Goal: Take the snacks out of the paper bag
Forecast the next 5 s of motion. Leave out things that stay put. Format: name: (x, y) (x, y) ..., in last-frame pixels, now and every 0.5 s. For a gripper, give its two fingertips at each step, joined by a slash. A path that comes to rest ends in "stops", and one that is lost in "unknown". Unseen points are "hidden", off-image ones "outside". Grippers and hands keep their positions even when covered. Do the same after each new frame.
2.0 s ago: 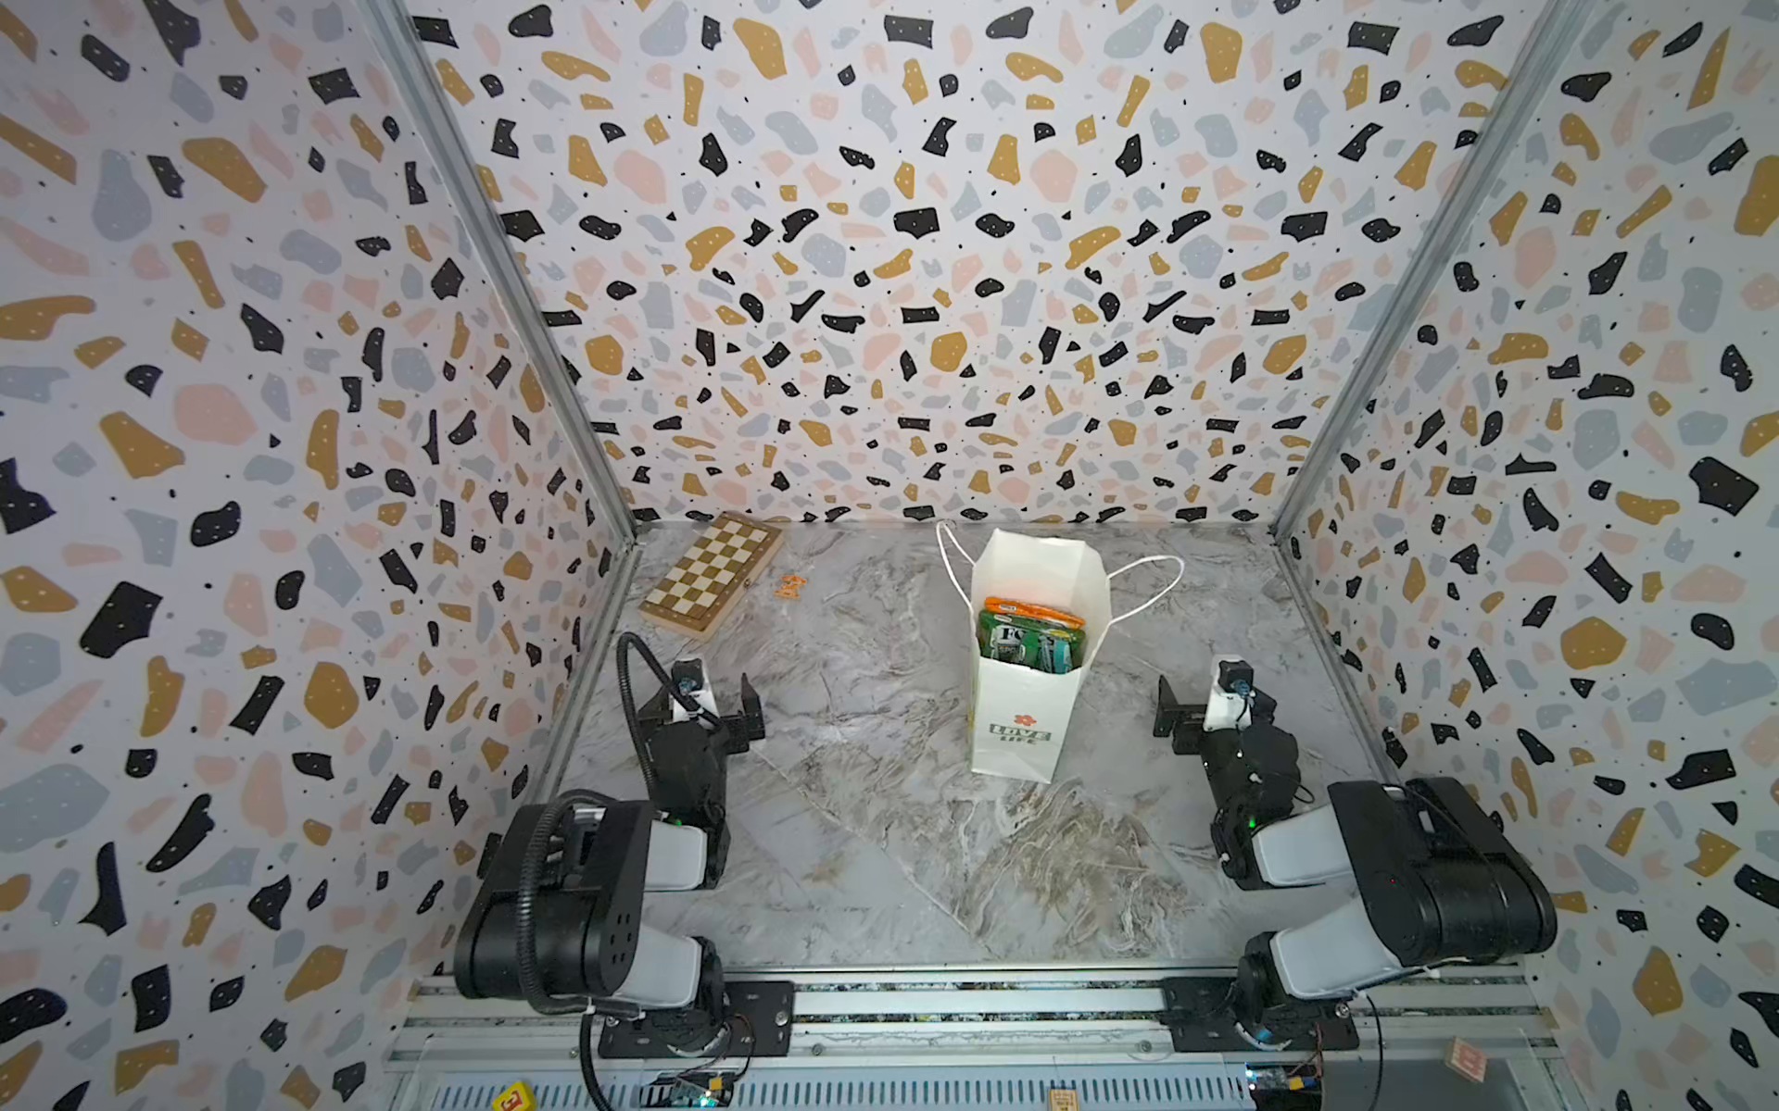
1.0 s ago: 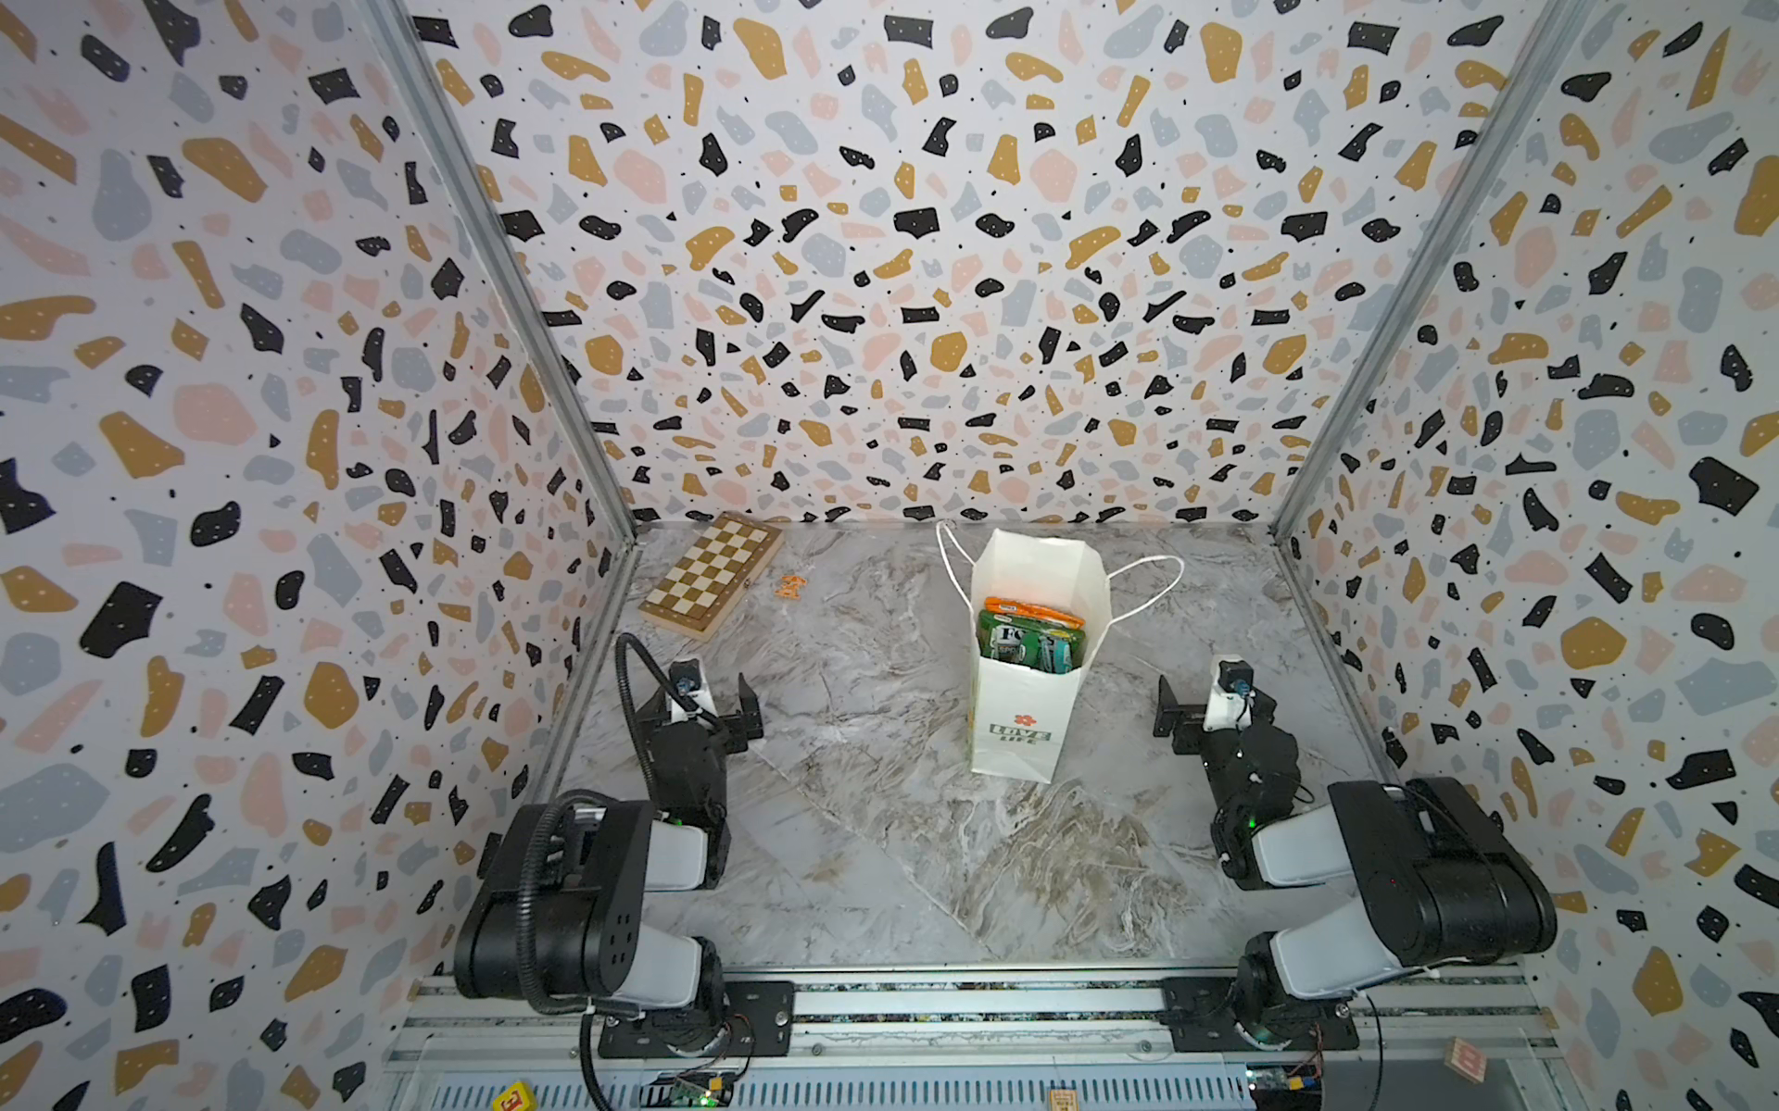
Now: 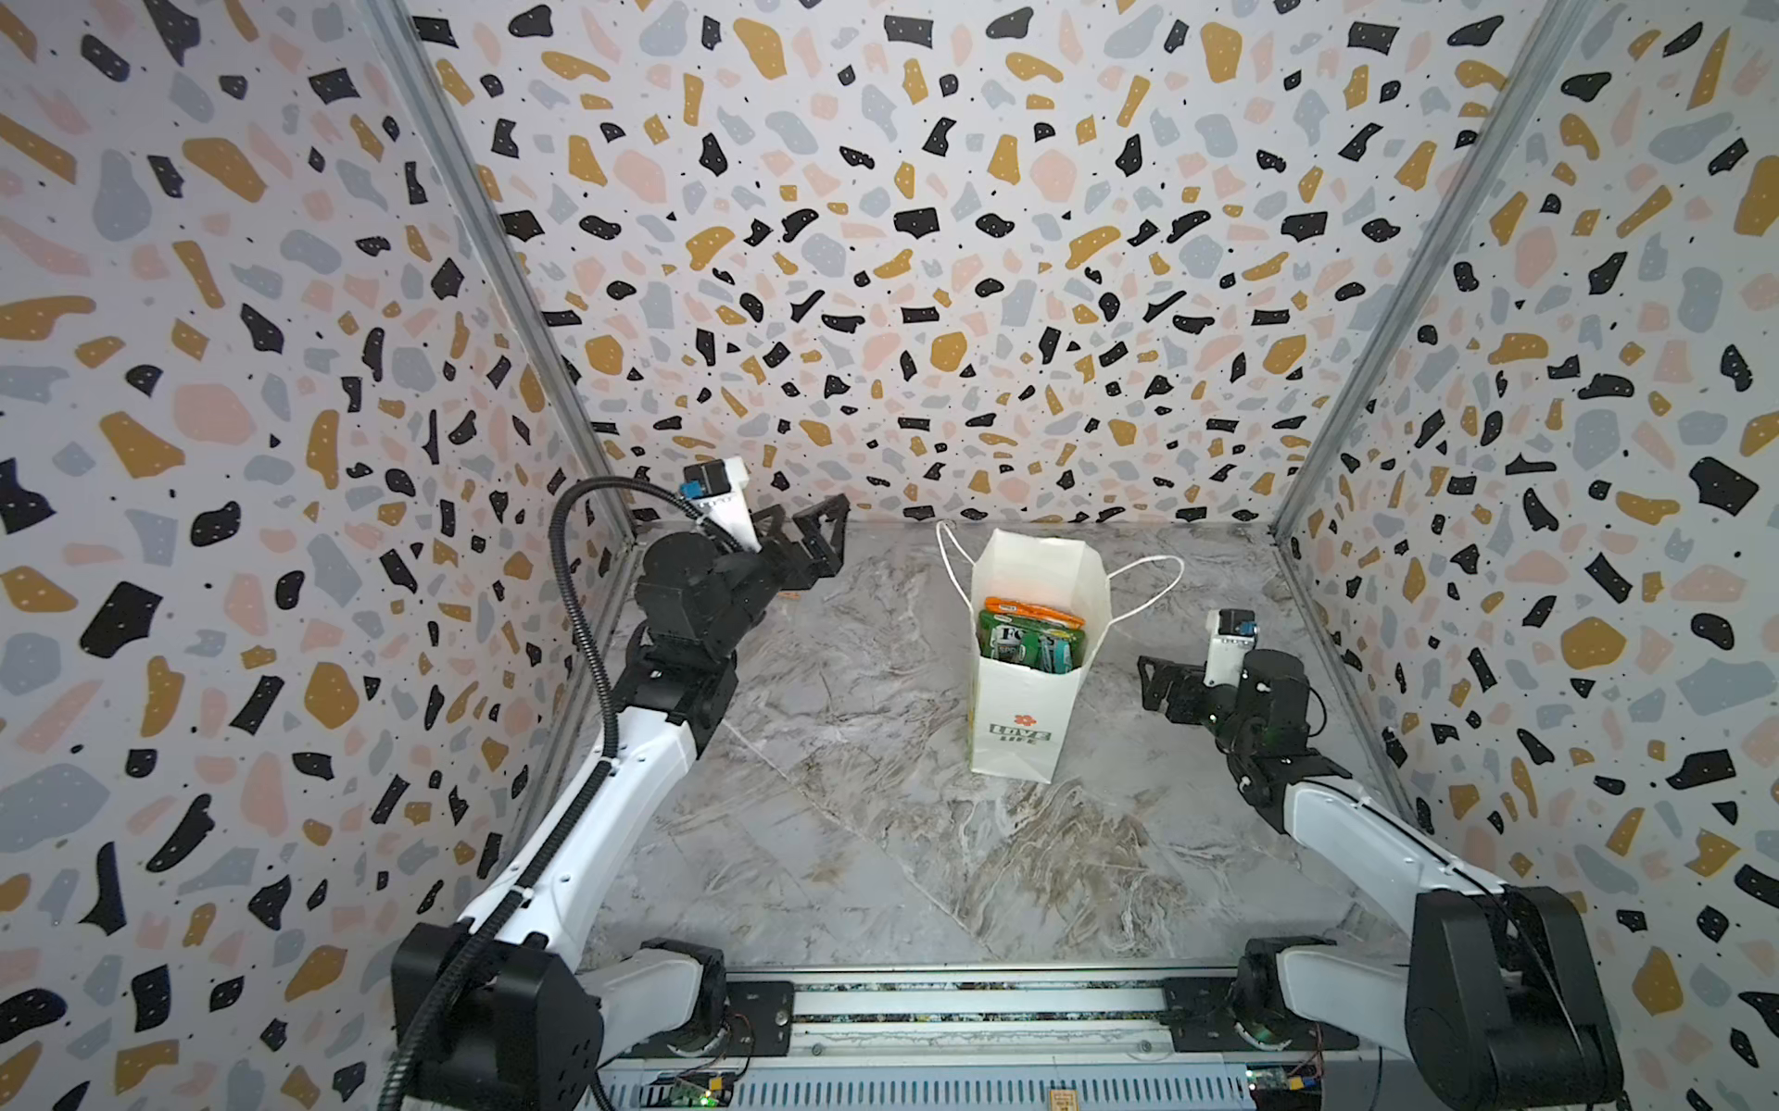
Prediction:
white paper bag: (1031, 661) (1031, 661) (1031, 661) (1031, 661) (995, 653) (928, 633) (887, 614) (897, 624) (916, 641) (927, 652) (935, 659)
green snack packet: (1028, 644) (1028, 644) (1028, 644) (1028, 644) (992, 639) (920, 619) (873, 605) (893, 620) (918, 647) (932, 663) (937, 670)
orange snack packet: (1031, 625) (1031, 625) (1031, 625) (1031, 625) (1009, 619) (939, 600) (892, 586) (918, 606) (941, 634) (954, 649) (959, 656)
teal snack packet: (1034, 658) (1034, 658) (1034, 658) (1034, 658) (995, 653) hidden hidden (885, 632) (910, 663) (921, 680) (922, 689)
robot's left gripper: (785, 510)/(846, 503) (913, 511)/(960, 504) (948, 530)/(964, 526) (965, 517)/(966, 517) (949, 503)/(949, 503) (926, 495)/(927, 495) (914, 500)/(915, 501) (925, 549)/(927, 550) (953, 568)/(954, 568) (974, 588)/(976, 588) (981, 608)/(983, 608)
robot's right gripper: (1143, 658)/(1203, 664) (1118, 665)/(1171, 666) (1116, 666)/(1170, 667) (1088, 688)/(1139, 686) (1027, 707)/(1073, 695) (945, 693)/(988, 674) (887, 679)/(927, 657) (929, 711)/(971, 690) (1025, 684)/(1081, 674) (1008, 723)/(1058, 709) (967, 705)/(1009, 692)

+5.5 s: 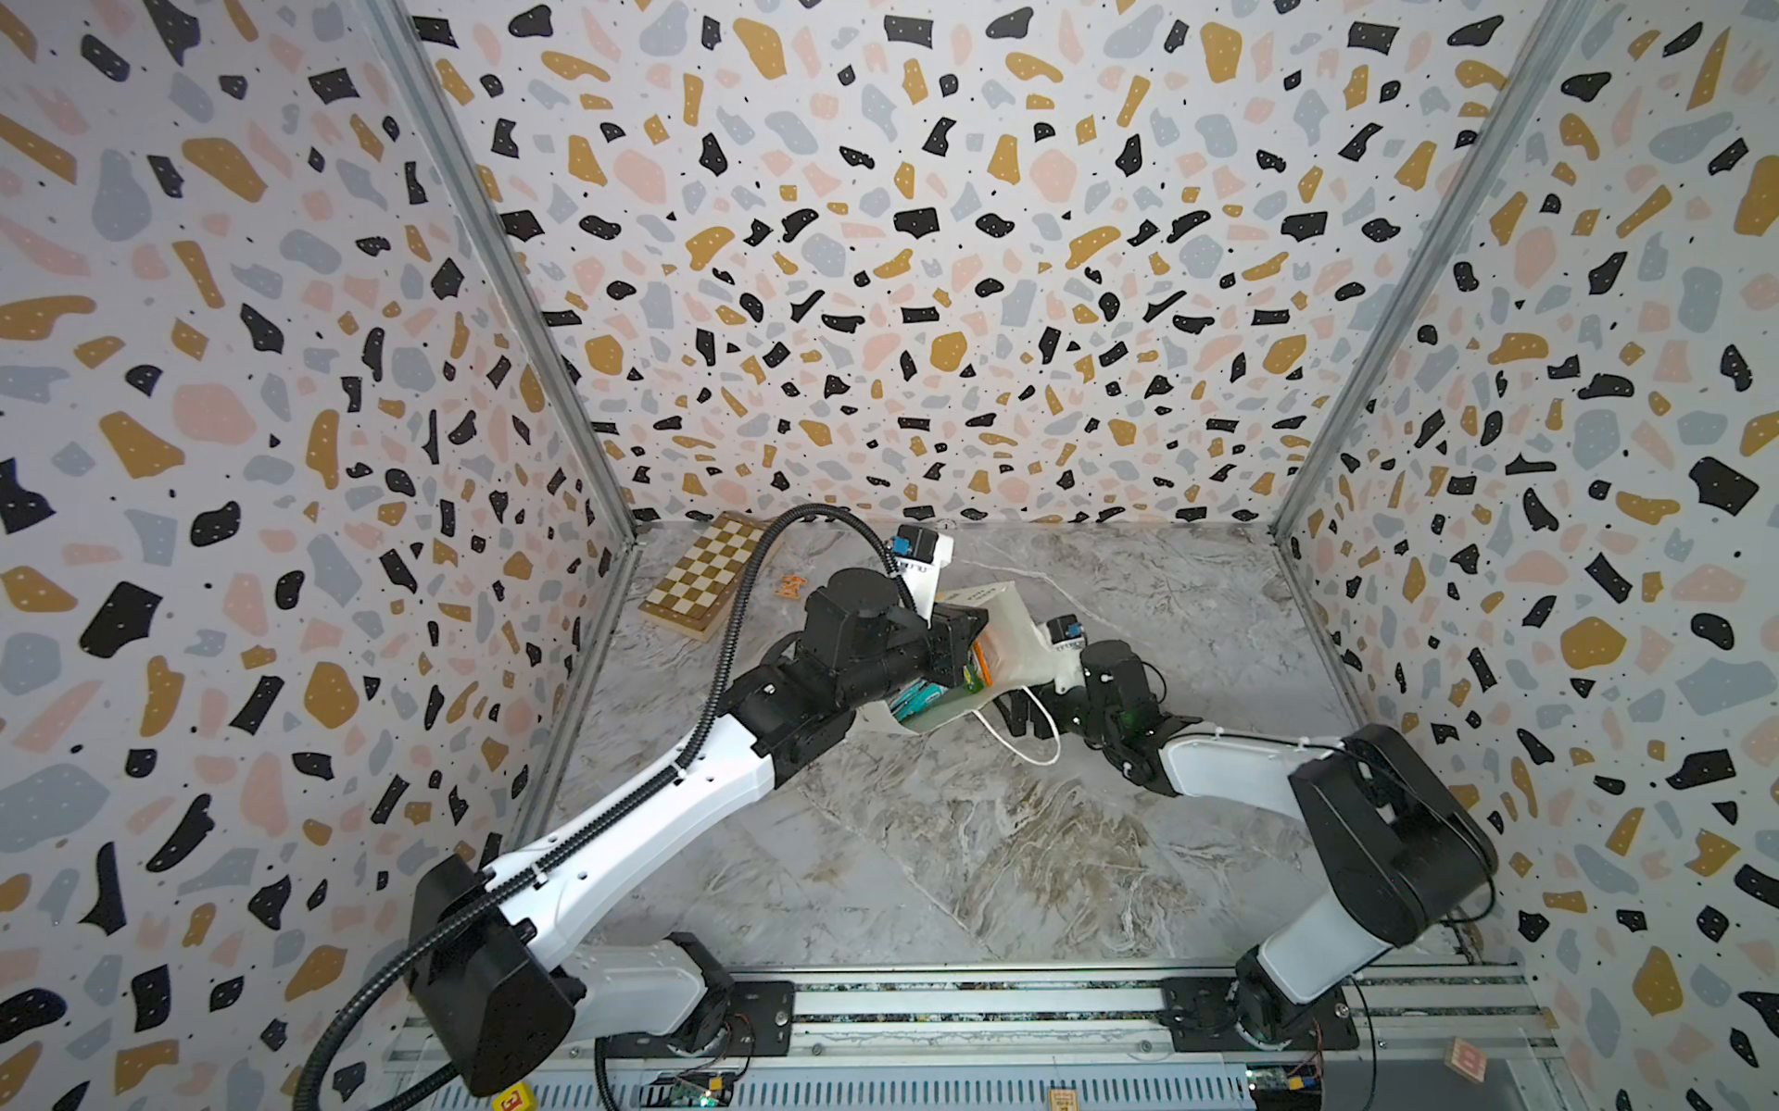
white paper bag: (942, 667) (944, 684) (946, 702) (948, 719) (946, 713) (942, 707) (942, 705) stops
green snack packet: (942, 678) (950, 687) (957, 696) (965, 705) (962, 700) (959, 697) hidden hidden hidden hidden hidden
teal snack packet: (923, 697) (937, 705) (951, 712) (965, 719) (961, 715) (959, 714) hidden hidden hidden hidden hidden
robot's right gripper: (996, 690)/(1046, 679) (1069, 671)/(1127, 663) (1033, 699)/(1068, 671) (990, 765)/(1009, 743) (985, 746)/(1000, 735) (978, 701)/(991, 694) (964, 689)/(979, 681) (968, 673)/(981, 668) (972, 666)/(989, 660) (968, 662)/(990, 656) (960, 655)/(987, 648)

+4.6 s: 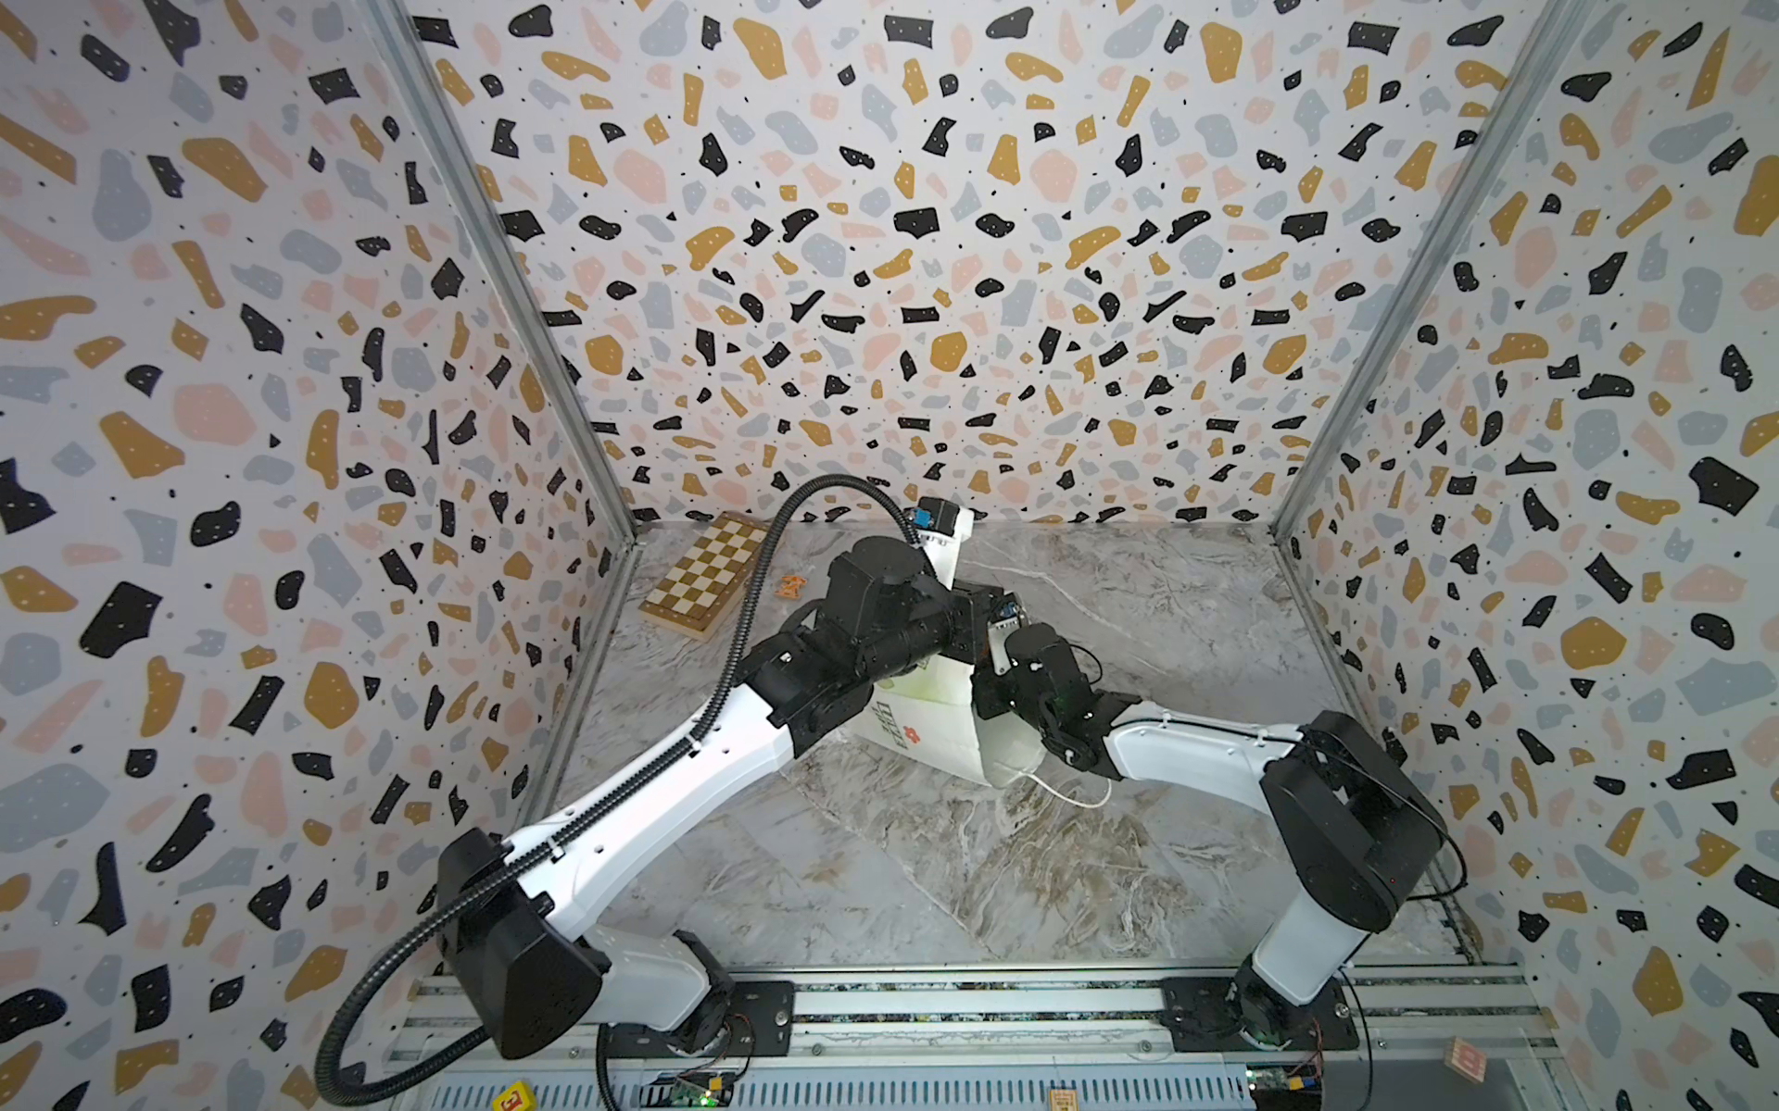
white paper bag: (937, 700) (931, 694) (935, 696) (952, 703) (959, 706) (961, 710) (959, 715) (950, 723) (951, 730) stops
green snack packet: hidden hidden hidden (978, 698) (990, 701) (995, 705) (998, 708) hidden hidden (1024, 699) (1051, 699)
robot's left gripper: (1005, 596)/(1007, 597) (1009, 599)/(1011, 600) (1000, 598)/(1002, 599) (988, 590)/(990, 591) (989, 592)/(991, 592) (1016, 606)/(1018, 606) (1036, 623)/(1037, 624) (1037, 628)/(1038, 629) (1008, 630)/(1009, 631) (991, 634)/(993, 634) (990, 629)/(991, 630)
robot's right gripper: (966, 660)/(990, 654) (958, 654)/(982, 646) (971, 664)/(972, 664) (997, 676)/(997, 676) (1018, 678)/(1019, 678) (1018, 688)/(1019, 688) (1007, 697)/(1019, 692) (978, 704)/(988, 697) (1001, 705)/(1002, 705) (1052, 697)/(1052, 697) (1077, 717)/(1078, 717)

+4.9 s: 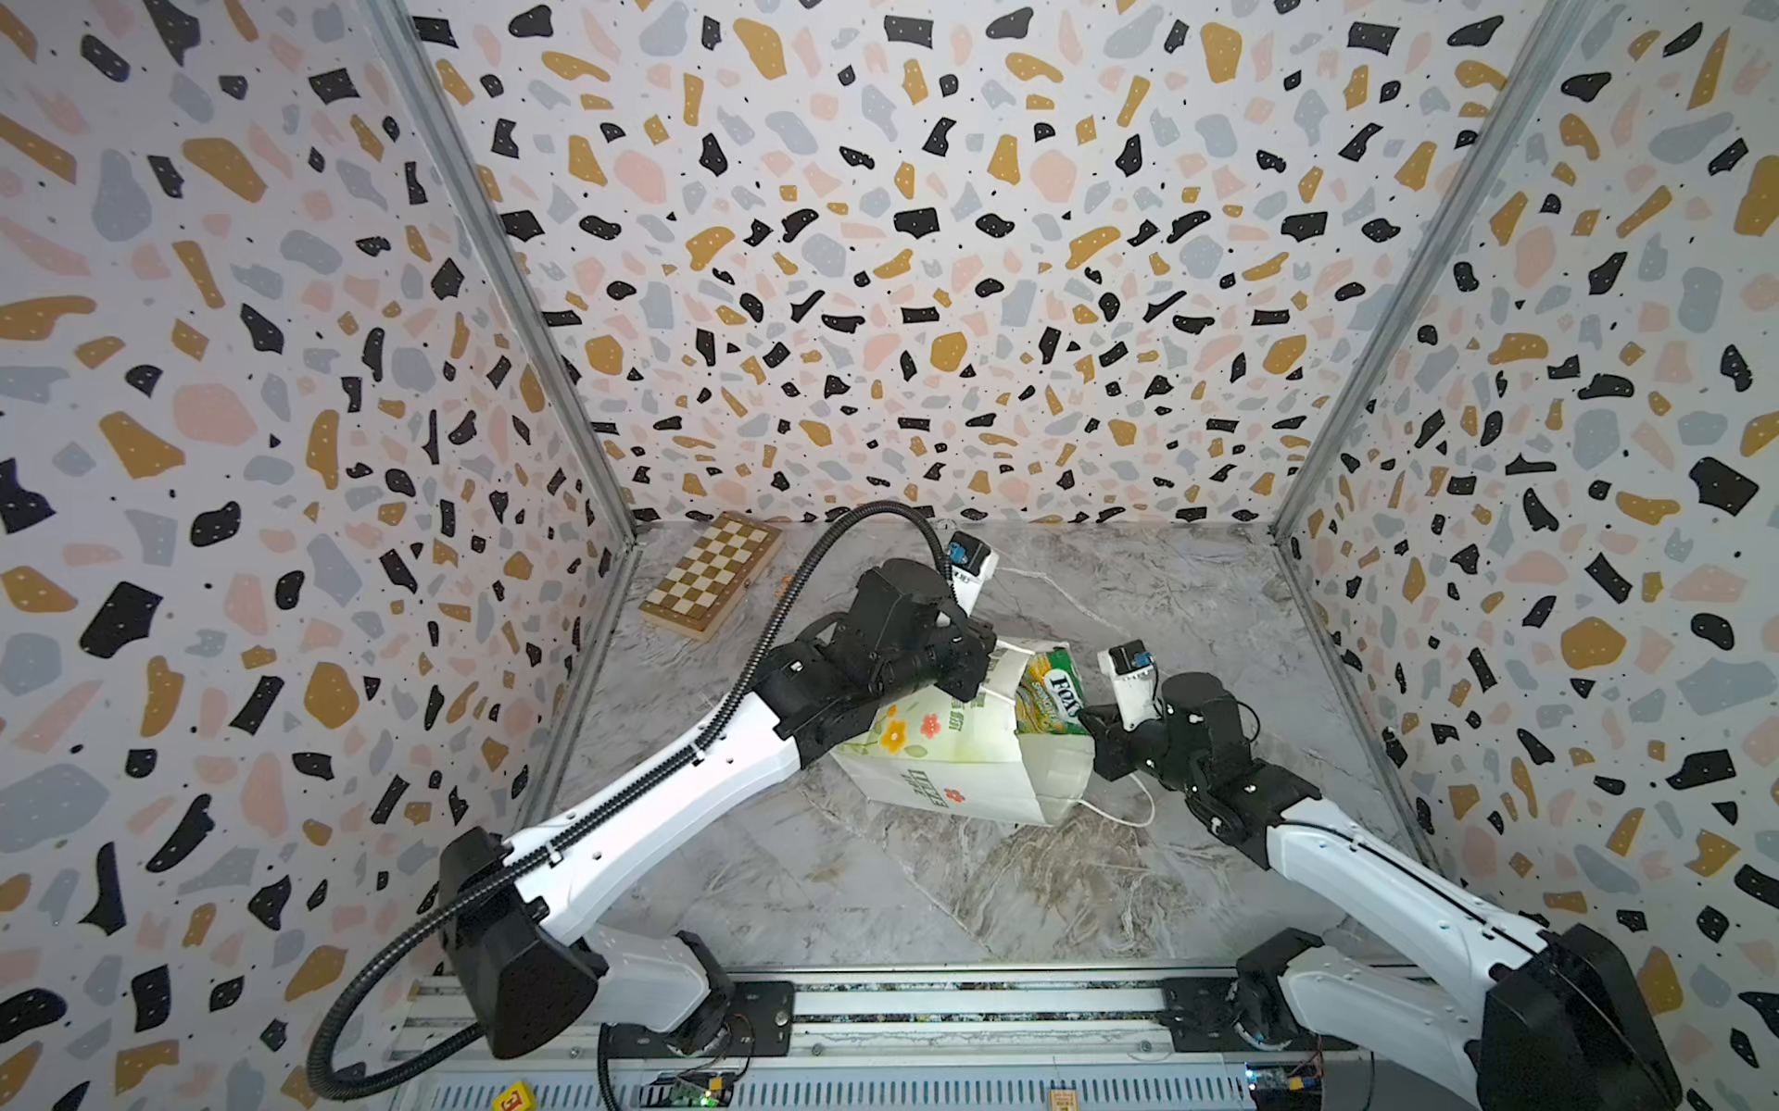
green snack packet: (1051, 697) (1051, 706) (1048, 706) (1070, 687) (1130, 647) (1149, 624) (1126, 618) stops
robot's right gripper: (1078, 713)/(1078, 713) (1055, 730)/(1061, 727) (1039, 732)/(1048, 726) (1077, 708)/(1077, 708) (1158, 672)/(1158, 672) (1167, 653)/(1168, 653) (1136, 621)/(1143, 623) (1140, 626)/(1166, 628) (1066, 698)/(1086, 681) (990, 779)/(1006, 758) (917, 814)/(935, 790)

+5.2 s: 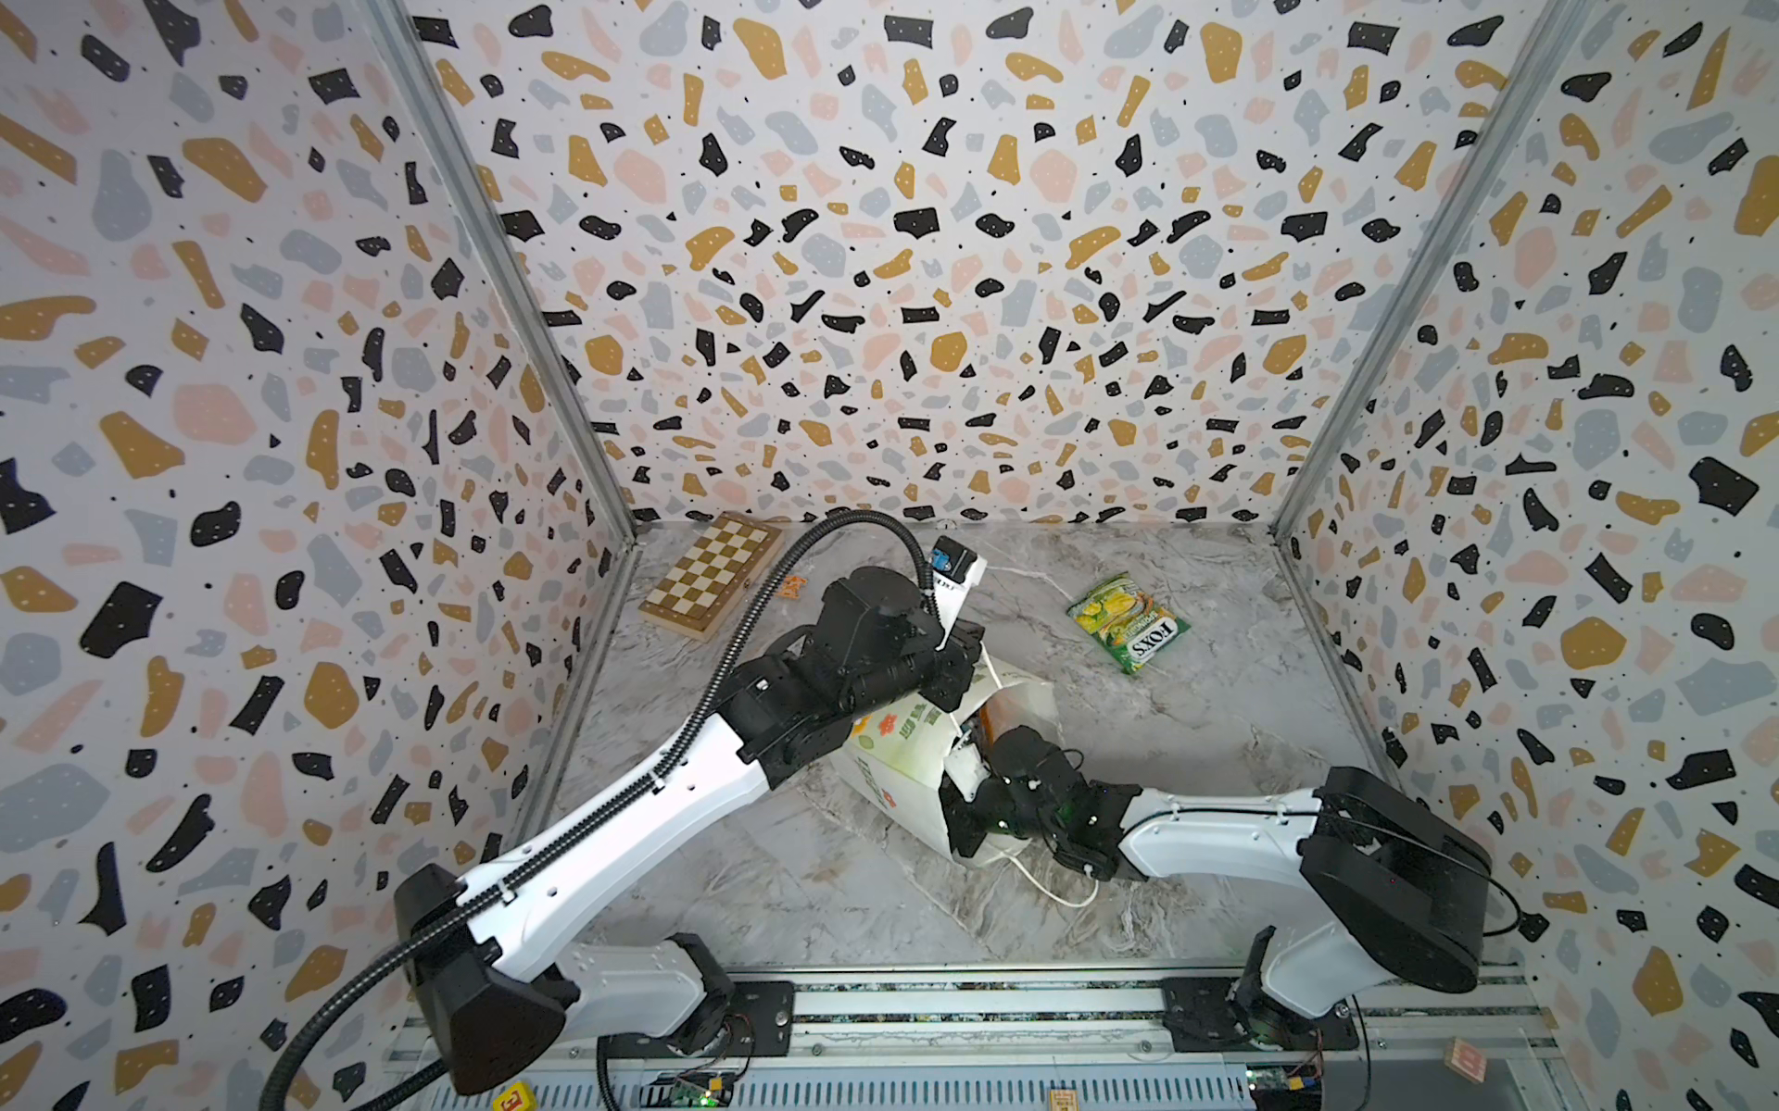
orange snack packet: (976, 728) hidden (977, 729) (978, 727) (978, 725) hidden hidden hidden (1059, 692) (1088, 685) (1136, 674)
robot's left gripper: (981, 632)/(983, 633) (977, 632)/(978, 633) (978, 632)/(979, 633) (981, 635)/(982, 636) (985, 638)/(986, 639) (985, 638)/(986, 639) (974, 631)/(976, 632) (966, 625)/(968, 626) (952, 613)/(953, 614) stops
robot's right gripper: (900, 809)/(920, 784) (943, 757)/(971, 738) (970, 745)/(1001, 730) (972, 739)/(999, 728) (973, 709)/(996, 700) (973, 701)/(974, 701) (1000, 705)/(1001, 705) (1044, 706)/(1044, 706) (1078, 719)/(1078, 719) (1142, 685)/(1143, 685) (1213, 659)/(1214, 659)

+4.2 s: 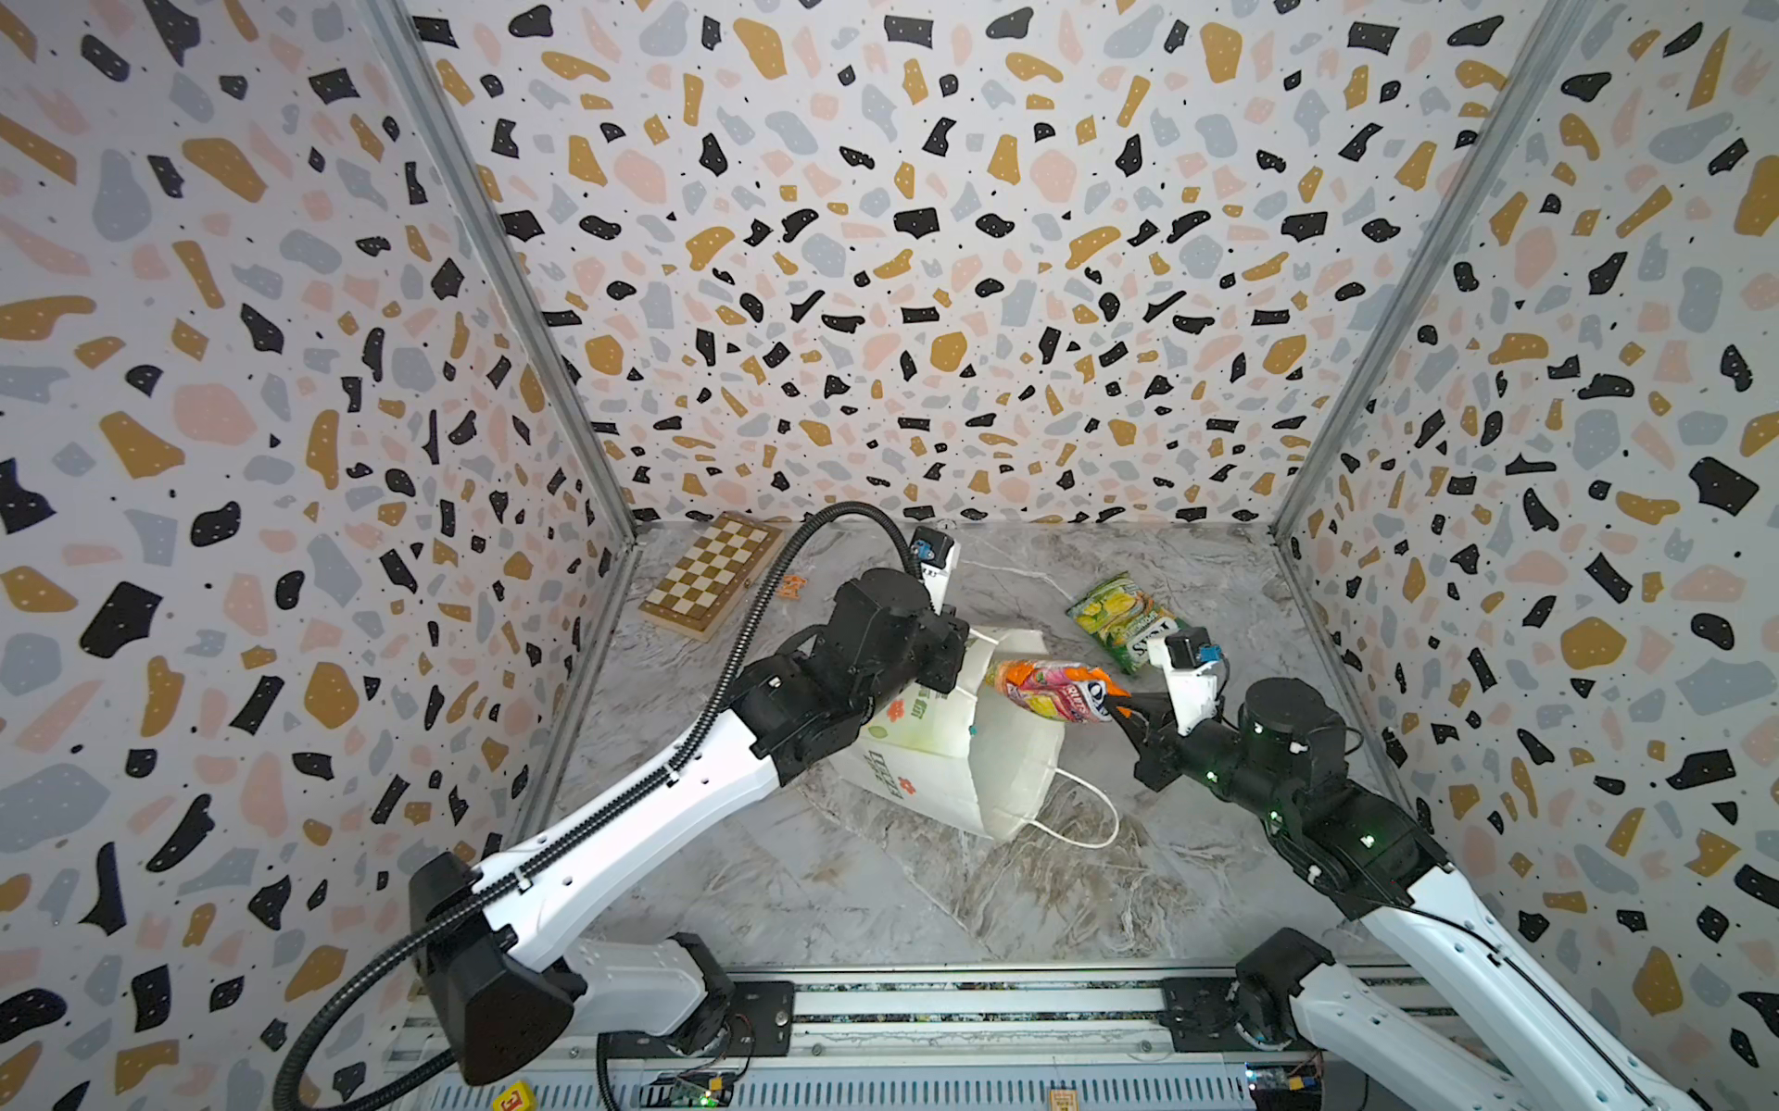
orange snack packet: (1059, 692) (1107, 680) (1155, 669) (1204, 658) (1218, 667) (1231, 674) stops
robot's right gripper: (1103, 704)/(1104, 704) (1172, 672)/(1172, 672) (1235, 648)/(1236, 648) (1237, 660)/(1238, 660) (1258, 670)/(1258, 671) (1270, 682)/(1270, 682) (1269, 677)/(1293, 693) (1223, 639)/(1249, 650) (1087, 692)/(1105, 681) (1007, 775)/(1022, 755) (966, 779)/(985, 763)

